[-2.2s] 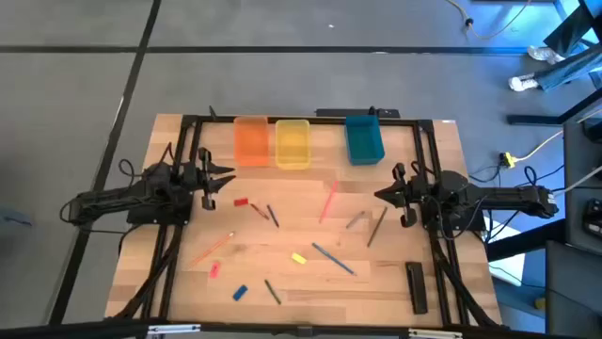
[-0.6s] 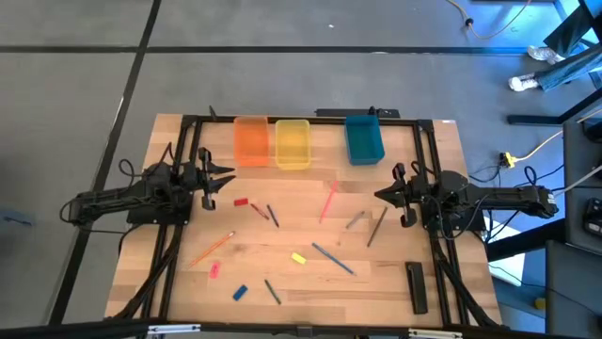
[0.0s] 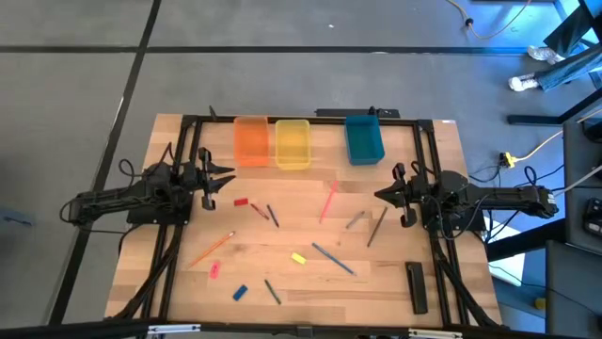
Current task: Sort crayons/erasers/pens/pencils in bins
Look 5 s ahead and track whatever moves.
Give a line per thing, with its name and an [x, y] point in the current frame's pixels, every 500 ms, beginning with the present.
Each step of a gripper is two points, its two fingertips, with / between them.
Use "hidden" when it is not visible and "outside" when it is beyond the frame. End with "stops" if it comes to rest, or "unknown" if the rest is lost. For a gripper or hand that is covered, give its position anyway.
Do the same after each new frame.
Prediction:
robot's left gripper: [235, 170]/[235, 176] [235, 170]/[235, 176] [234, 170]/[234, 176] [230, 165]/[230, 171] [241, 165]/[242, 169] [253, 166]/[254, 171] [272, 157]/[272, 165] [290, 163]/[288, 171] [303, 162]/[301, 169] [312, 150]/[310, 156] [305, 189]/[305, 195]
robot's right gripper: [375, 194]/[375, 193] [376, 192]/[375, 191] [388, 154]/[389, 153] [374, 169]/[374, 168] [376, 160]/[376, 159] [379, 145]/[380, 144] [372, 158]/[373, 157] [370, 174]/[375, 174] [361, 162]/[367, 159] [369, 178]/[375, 177] [364, 188]/[368, 183]

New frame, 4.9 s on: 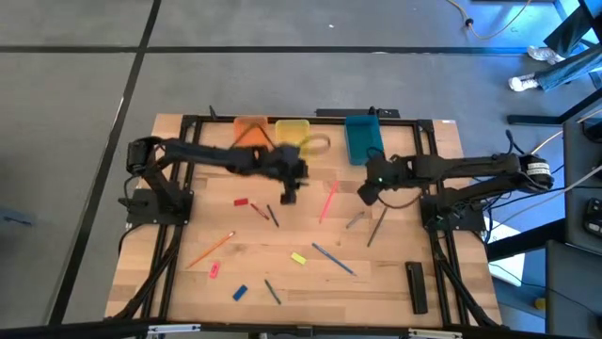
robot's left gripper: [309, 178]/[309, 184] [286, 208]/[288, 213] [268, 211]/[271, 216] [275, 211]/[277, 216] [247, 223]/[251, 228] [239, 232]/[242, 238] [239, 225]/[242, 231] [220, 236]/[226, 244] [214, 239]/[218, 244] [218, 238]/[219, 238] [229, 229]/[229, 229]
robot's right gripper: [365, 182]/[369, 178] [361, 202]/[365, 197] [349, 213]/[352, 208] [353, 183]/[357, 178] [343, 157]/[347, 151] [340, 159]/[344, 155] [338, 167]/[341, 162] [337, 173]/[340, 168] [337, 177]/[340, 172] [338, 179]/[341, 174] [339, 187]/[341, 182]

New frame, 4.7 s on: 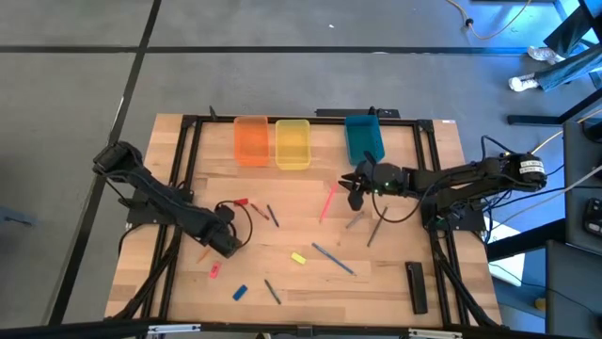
orange pencil: [213, 244] hidden hidden hidden hidden hidden [253, 140] stops
robot's left gripper: [223, 233]/[223, 233] [232, 225]/[232, 226] [240, 200]/[240, 201] [251, 149]/[252, 149] [254, 119]/[255, 119] [250, 125]/[251, 125] [248, 129]/[250, 130] [262, 129]/[266, 130] [308, 181]/[310, 186] [334, 201]/[337, 206] [338, 196]/[341, 201]
robot's right gripper: [339, 182]/[341, 177] [338, 188]/[341, 183] [338, 186]/[341, 181] [338, 186]/[340, 181] [338, 186]/[340, 181] [338, 184]/[341, 178] [338, 184]/[341, 178] [339, 176]/[342, 171] [345, 172]/[348, 167] [361, 171]/[364, 165] [365, 173]/[369, 168]

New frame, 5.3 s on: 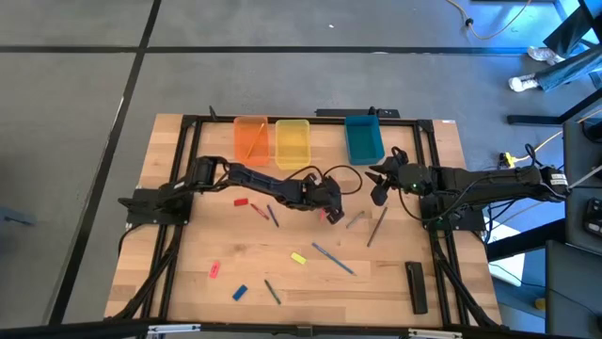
pink pencil: [328, 202] [329, 200] hidden hidden hidden [255, 143] stops
robot's left gripper: [332, 194]/[336, 199] [328, 199]/[331, 203] [326, 201]/[326, 201] [306, 170]/[306, 170] [268, 130]/[268, 130] [256, 134]/[256, 134] [253, 135]/[253, 135] [252, 132]/[255, 133] [261, 127]/[266, 130] [291, 175]/[294, 180] [316, 202]/[319, 208]
robot's right gripper: [366, 173]/[369, 167] [366, 175]/[369, 170] [367, 179]/[370, 174] [367, 179]/[370, 173] [366, 175]/[370, 170] [365, 178]/[369, 173] [364, 172]/[368, 167] [359, 170]/[363, 165] [359, 169]/[363, 164] [347, 178]/[350, 172] [345, 191]/[348, 184]

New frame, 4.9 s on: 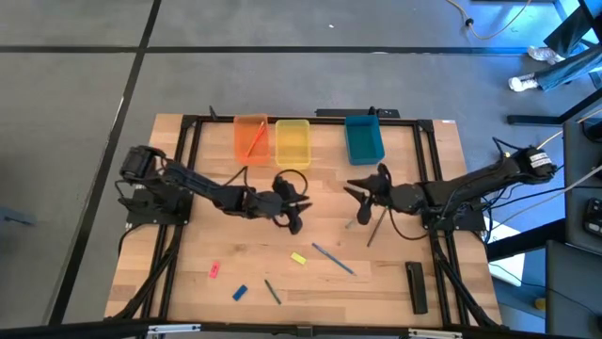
blue pencil: [334, 259] [334, 259] [334, 259] [334, 259] [335, 252] [325, 236] [293, 192] hidden hidden hidden [251, 141]
robot's left gripper: [310, 199]/[312, 204] [345, 215]/[346, 221] [338, 248]/[335, 254] [326, 254]/[325, 257] [322, 252]/[322, 252] [320, 237]/[320, 237] [280, 164]/[281, 165] [253, 137]/[254, 137] [245, 142]/[248, 143] [270, 141]/[275, 145] [315, 180]/[316, 186]
robot's right gripper: [344, 188]/[347, 182] [369, 195]/[370, 188] [384, 218]/[385, 211] [377, 212]/[379, 206] [376, 209]/[379, 203] [375, 201]/[378, 195] [366, 190]/[370, 184] [362, 195]/[366, 190] [361, 189]/[365, 184] [358, 180]/[362, 175] [371, 202]/[371, 196]

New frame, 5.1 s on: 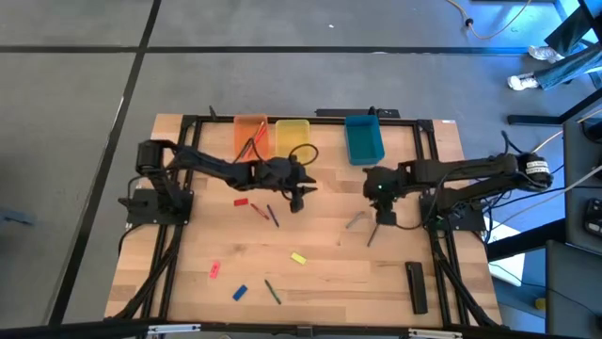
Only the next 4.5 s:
dark gray pencil: [377, 227] [377, 227] [377, 227] [377, 227] [377, 226] [375, 223] [356, 233] [332, 238] [326, 238] [326, 238]
robot's left gripper: [316, 182]/[317, 188] [318, 190]/[319, 196] [314, 193]/[316, 199] [315, 196]/[316, 202] [315, 198]/[316, 204] [319, 202]/[320, 208] [319, 205]/[320, 211] [312, 205]/[312, 213] [308, 201]/[309, 208] [306, 202]/[307, 209]
robot's right gripper: [371, 208]/[370, 201] [373, 219]/[371, 212] [388, 207]/[385, 201] [386, 216]/[381, 211] [388, 218]/[383, 213] [386, 220]/[385, 218] [369, 227]/[369, 226] [339, 231]/[339, 230] [336, 237]/[334, 232] [335, 238]/[334, 236]

